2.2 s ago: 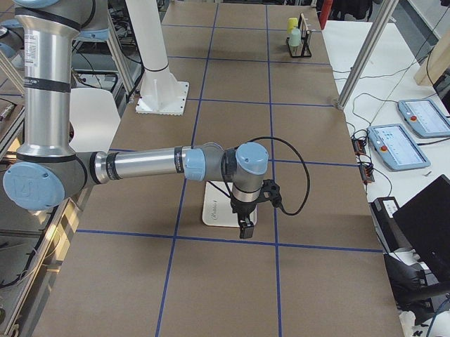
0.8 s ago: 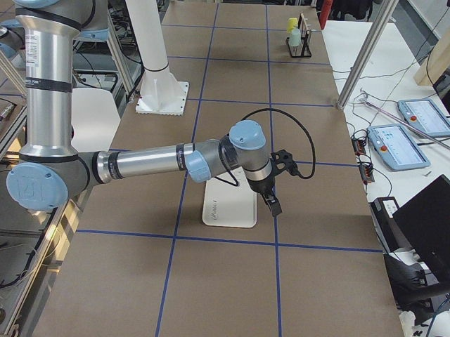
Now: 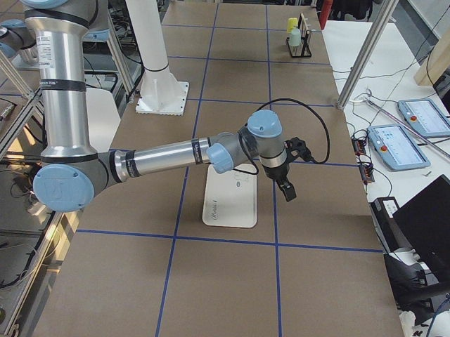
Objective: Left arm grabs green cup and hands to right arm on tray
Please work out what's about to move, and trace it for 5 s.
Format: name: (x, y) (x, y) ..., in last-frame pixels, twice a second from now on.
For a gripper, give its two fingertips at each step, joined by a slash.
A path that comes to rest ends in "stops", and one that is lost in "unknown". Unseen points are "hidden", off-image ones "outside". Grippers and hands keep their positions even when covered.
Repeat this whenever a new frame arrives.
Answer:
pale green cup: (295, 37) (295, 37) (295, 37) (295, 37) (295, 37) (295, 37) (295, 37) (295, 37) (295, 35) (297, 28) (299, 22)
robot's left gripper: outside (296, 7)/(292, 13) (297, 20)/(294, 27) (297, 26)/(295, 35) (298, 28)/(295, 38) (298, 30)/(295, 40) (297, 31)/(294, 40) (296, 31)/(293, 40) (295, 32)/(293, 39) (296, 28)/(294, 35) (297, 17)/(295, 24)
robot's right gripper: (276, 181)/(289, 199) (283, 157)/(295, 173) (284, 150)/(295, 166) stops

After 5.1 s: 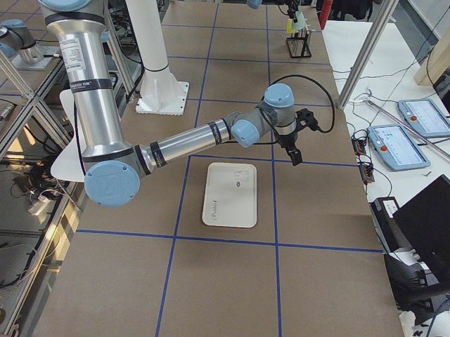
pale green cup: (299, 21) (294, 22) (290, 23) (282, 22) (269, 18) (258, 15) (250, 11) (242, 8) (238, 8) stops
robot's left gripper: (297, 16)/(295, 22) (298, 11)/(298, 16) (292, 18)/(292, 21) (278, 21)/(279, 20) (264, 19)/(265, 15) (255, 12)/(256, 5) (247, 5)/outside (239, 5)/outside (234, 9)/outside stops
robot's right gripper: (284, 147)/(295, 164) (287, 130)/(295, 146) (286, 97)/(292, 114) (279, 70)/(284, 90) (268, 47)/(274, 68) (258, 25)/(264, 47) (247, 8)/(250, 29) outside/(240, 17) outside/(237, 16) outside/(238, 15) (238, 2)/(239, 13)

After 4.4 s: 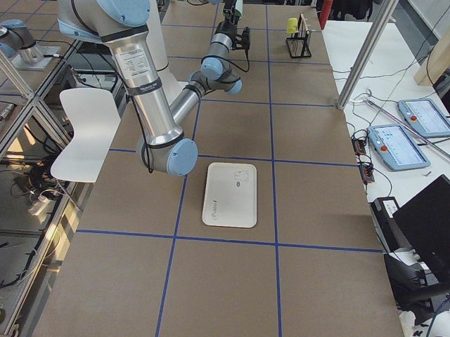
pale green cup: (237, 8) (236, 9) (236, 9) (236, 10) (236, 10) (237, 11) (238, 11) (239, 12) (244, 22) (249, 32) (258, 52)
robot's left gripper: (234, 11)/outside (234, 11)/outside (234, 12)/(235, 0) (235, 12)/(235, 1) (235, 13)/(236, 2) (235, 13)/(236, 2) (236, 14)/(236, 2) (236, 15)/(237, 1) (240, 15)/outside (242, 17)/(242, 2) (249, 28)/(250, 17)
robot's right gripper: outside/(238, 16) (238, 1)/(239, 13) (238, 3)/(239, 13) (239, 3)/(239, 14) (239, 3)/(239, 13) (238, 2)/(239, 11) (238, 4)/(239, 11) (238, 5)/(238, 6) (238, 8)/(238, 9) (252, 23)/(252, 24) (266, 52)/(266, 53)

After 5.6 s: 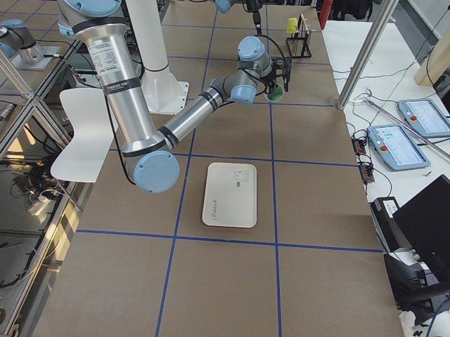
pale green cup: (274, 92) (267, 120) (260, 147) (252, 168) (244, 179) (237, 191) (237, 185) stops
robot's left gripper: (262, 35)/(261, 35) (265, 25)/(262, 30) (263, 9)/(259, 15) (258, 0)/(256, 7) outside/(251, 0) stops
robot's right gripper: (276, 92)/(276, 93) (271, 116)/(271, 117) (262, 141)/(262, 142) (250, 163)/(250, 163) (239, 181)/(239, 181) (236, 185)/(236, 186) (237, 175)/(237, 176) (236, 175)/(236, 176) (236, 166)/(238, 181) (238, 163)/(241, 180) (241, 179)/(248, 197)

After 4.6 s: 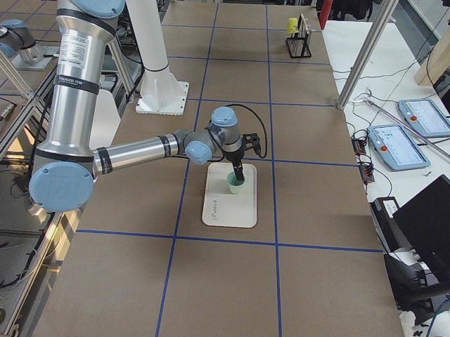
robot's right gripper: (239, 165)/(243, 182) (240, 184)/(248, 203) (230, 210)/(236, 232) (220, 227)/(223, 251) (222, 225)/(226, 250) stops

